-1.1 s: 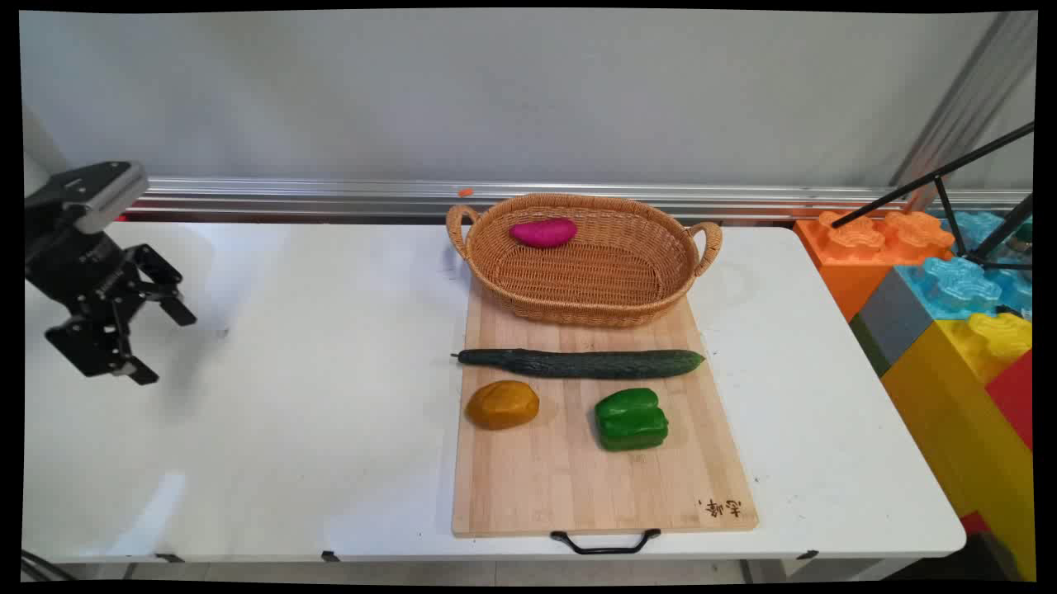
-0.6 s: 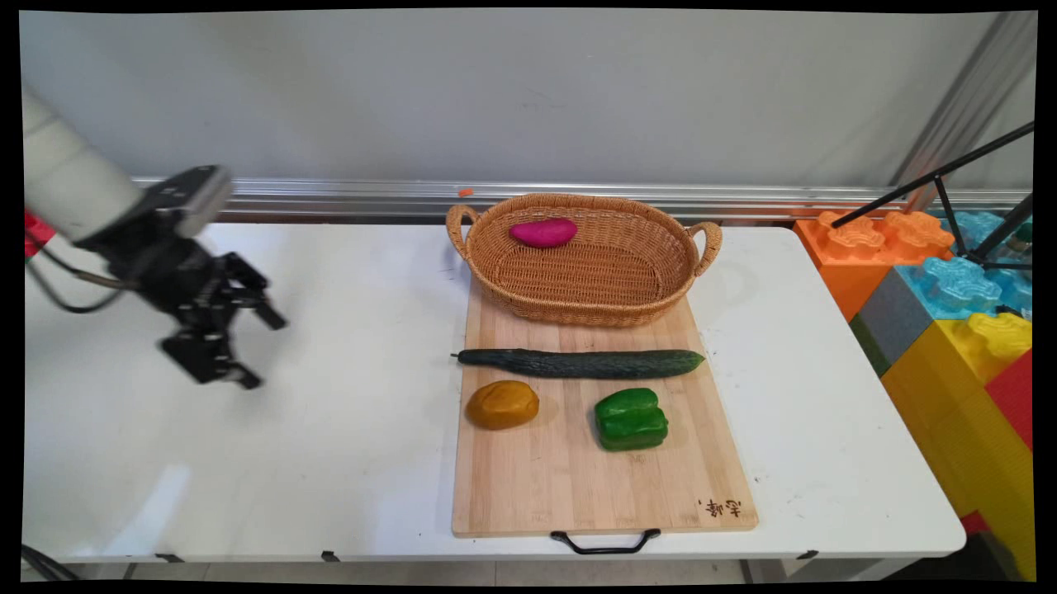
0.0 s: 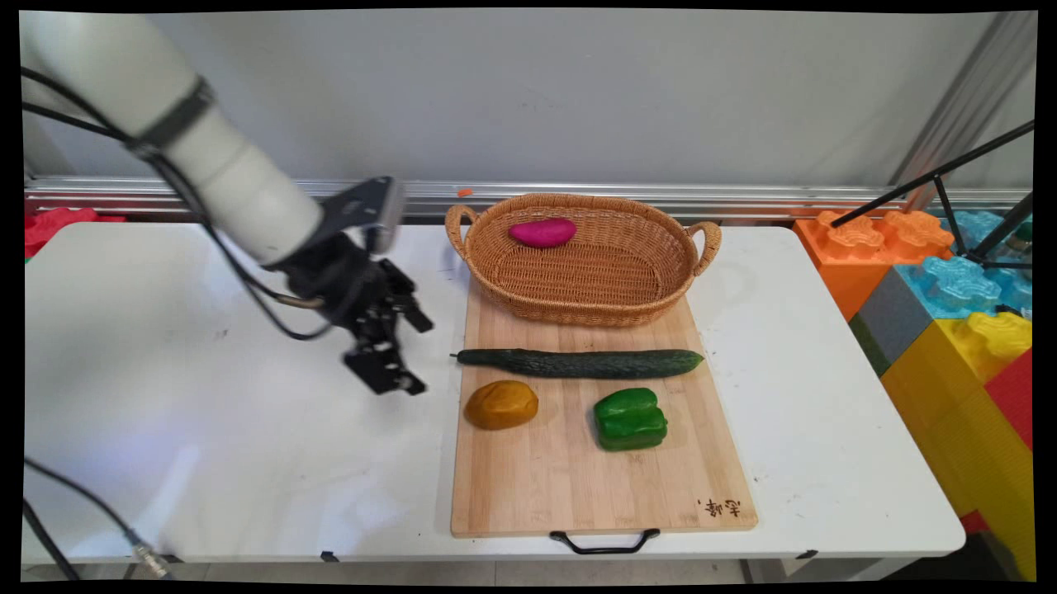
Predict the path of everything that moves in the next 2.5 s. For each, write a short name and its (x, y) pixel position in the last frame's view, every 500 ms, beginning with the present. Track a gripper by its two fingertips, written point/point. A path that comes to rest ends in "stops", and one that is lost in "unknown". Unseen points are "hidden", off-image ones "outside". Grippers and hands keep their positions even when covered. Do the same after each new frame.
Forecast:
yellow-brown potato: (502, 404) (502, 404) (503, 404) (514, 390) (557, 320) (601, 250)
black robot gripper: (429, 327)/(420, 389) (474, 345)/(473, 406) (495, 368)/(500, 425) (511, 366)/(523, 415) (555, 299)/(567, 345) (599, 233)/(612, 275)

